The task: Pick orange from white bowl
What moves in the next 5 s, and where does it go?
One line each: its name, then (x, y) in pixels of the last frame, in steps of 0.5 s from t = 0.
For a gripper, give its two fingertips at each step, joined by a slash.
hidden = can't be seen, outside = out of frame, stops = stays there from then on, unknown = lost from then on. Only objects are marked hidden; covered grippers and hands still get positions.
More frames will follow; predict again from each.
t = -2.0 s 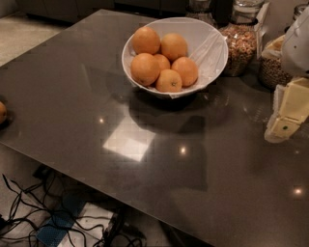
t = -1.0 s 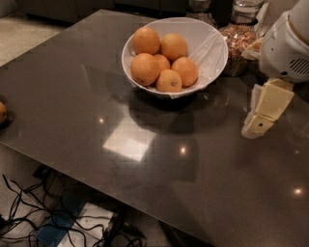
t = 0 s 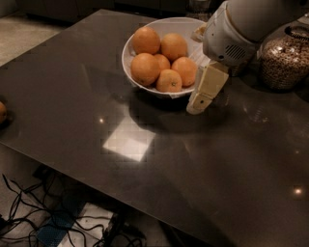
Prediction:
robot gripper: (193, 110)/(192, 37) (189, 110)/(191, 36) (180, 108)/(186, 34) (164, 104)/(181, 33) (159, 103)/(180, 33) (152, 99)/(174, 35) (148, 98)/(171, 36) (144, 99)/(165, 39) (139, 97)/(159, 42) (137, 90)/(152, 46) (135, 83)/(148, 44)

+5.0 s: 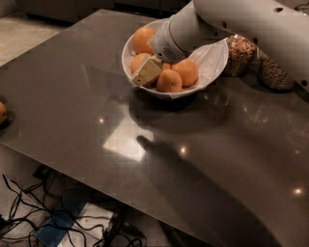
orange: (145, 69) (145, 69) (145, 69) (145, 69) (145, 69) (144, 68) (144, 68) (144, 68) (150, 61) (155, 55) (154, 55)
robot gripper: (135, 83)/(148, 44) (136, 82)/(149, 45) (137, 82)/(150, 46) (137, 83)/(150, 49) (137, 82)/(148, 52) (136, 81)/(148, 53) (136, 81)/(147, 53) (136, 80)/(147, 53) (141, 72)/(153, 46) (151, 54)/(159, 37) (155, 43)/(160, 35)

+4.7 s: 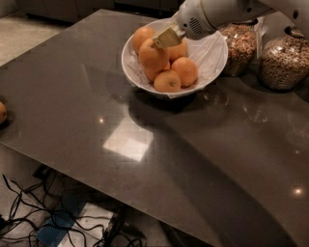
orange: (154, 55) (154, 55) (154, 55) (151, 59) (142, 67) stops
robot gripper: (155, 43)/(160, 35) (156, 43)/(160, 35) (156, 44)/(161, 34) (154, 50)/(163, 31) (150, 66)/(169, 27) (145, 66)/(165, 29) (147, 61)/(159, 37) (147, 61)/(155, 43) (142, 67)/(157, 41) (139, 69)/(157, 40) (135, 72)/(157, 39)

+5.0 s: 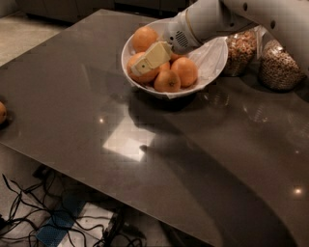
orange: (145, 41) (145, 41) (145, 41) (145, 41) (145, 41) (144, 41) (142, 42) (140, 42) stops
robot gripper: (135, 72)/(157, 39) (136, 72)/(158, 40) (138, 72)/(159, 41) (138, 72)/(160, 41) (136, 75)/(158, 44) (134, 77)/(155, 47) (134, 75)/(151, 50) (134, 74)/(148, 51) (133, 74)/(147, 51) (134, 74)/(148, 51) (138, 68)/(150, 48)

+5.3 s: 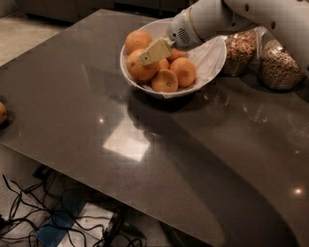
robot gripper: (141, 61)/(152, 44) (157, 45)/(162, 36) (162, 39)/(164, 33) (157, 43)/(161, 36) (147, 55)/(160, 38) (140, 63)/(161, 37) (135, 70)/(159, 40) (134, 72)/(159, 41) (133, 74)/(158, 42) (132, 76)/(156, 45) (131, 79)/(154, 47)

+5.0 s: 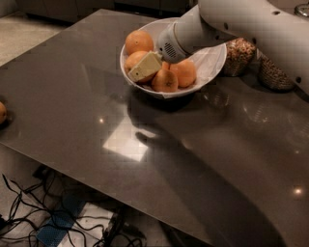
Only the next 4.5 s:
orange: (141, 67) (141, 67) (141, 67) (141, 67) (140, 66) (141, 64) (145, 57) (155, 45) (165, 34) (171, 28)
orange: (139, 44) (139, 44) (139, 44) (139, 44) (139, 44) (139, 44) (137, 46) (137, 52) (139, 61) (141, 67)
robot gripper: (131, 79)/(154, 47) (131, 79)/(152, 50) (131, 79)/(147, 54) (131, 79)/(147, 54) (131, 78)/(146, 53) (132, 75)/(148, 51) (137, 68)/(153, 43) (146, 55)/(161, 31) (156, 45)/(170, 21) (162, 39)/(177, 15)

